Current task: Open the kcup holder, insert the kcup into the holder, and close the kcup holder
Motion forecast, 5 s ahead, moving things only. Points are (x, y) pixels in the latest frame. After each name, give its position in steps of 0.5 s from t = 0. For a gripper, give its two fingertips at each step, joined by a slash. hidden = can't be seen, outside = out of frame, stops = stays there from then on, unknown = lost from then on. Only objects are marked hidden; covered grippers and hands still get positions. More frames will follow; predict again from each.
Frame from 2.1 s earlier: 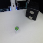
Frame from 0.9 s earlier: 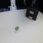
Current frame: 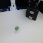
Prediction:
black k-cup drawer with grey handle: (32, 11) (32, 11) (32, 11) (32, 11) (32, 11) (32, 11) (32, 12) (32, 12) (32, 13) (32, 15) (31, 16)
robot gripper: (29, 6)/(36, 7) (30, 9)/(36, 11) (30, 11)/(35, 13) (29, 13)/(34, 15) (30, 13)/(34, 15) (30, 13)/(34, 14) (30, 13)/(34, 14) (29, 14)/(33, 16) (29, 16)/(33, 17) (28, 18)/(33, 20) (27, 20)/(32, 23)

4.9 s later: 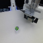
black k-cup drawer with grey handle: (31, 16) (31, 16) (31, 17) hidden hidden (31, 17) stops
robot gripper: (27, 20)/(32, 22) (26, 21)/(32, 25) (25, 22)/(31, 27) (22, 23)/(27, 31) (19, 24)/(23, 33) (18, 25)/(19, 35) (17, 27)/(19, 36) (17, 26)/(19, 35) (17, 25)/(19, 33) (17, 26)/(19, 34) (17, 27)/(18, 35)

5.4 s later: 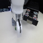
white k-cup with green lid: (17, 30) (17, 30) (17, 29) (21, 24) (24, 19) (28, 15) (31, 12) (33, 11) (33, 11) (33, 12) (33, 12)
robot gripper: (17, 28)/(18, 36) (17, 28)/(18, 35) (17, 28)/(19, 32) (21, 22)/(22, 27) (24, 17)/(26, 21) (27, 12)/(30, 16) (29, 10)/(33, 12) (31, 9)/(35, 10) (31, 10)/(35, 11) (31, 11)/(35, 12) (31, 11)/(35, 12)

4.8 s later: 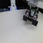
white k-cup with green lid: (33, 12) (33, 11) (32, 11) (32, 12) (32, 13) (32, 13) (31, 14) stops
robot gripper: (31, 11)/(35, 12) (31, 10)/(35, 11) (31, 9)/(35, 10) (30, 11)/(34, 12) (30, 12)/(34, 13) (30, 12)/(34, 14) (30, 12)/(35, 14) (29, 12)/(36, 14) (29, 13)/(36, 15) (28, 15)/(36, 17) (27, 18)/(35, 20)

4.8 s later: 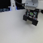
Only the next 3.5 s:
black k-cup drawer with grey handle: (31, 17) (31, 17) (31, 17) (31, 16) (32, 15) (32, 14) (32, 13) (32, 12)
robot gripper: (27, 15)/(35, 17) (26, 21)/(34, 24) (26, 22)/(34, 24) (28, 22)/(35, 23) (30, 20)/(36, 21) (32, 19)/(38, 18) (34, 17)/(39, 16) (35, 15)/(40, 14)

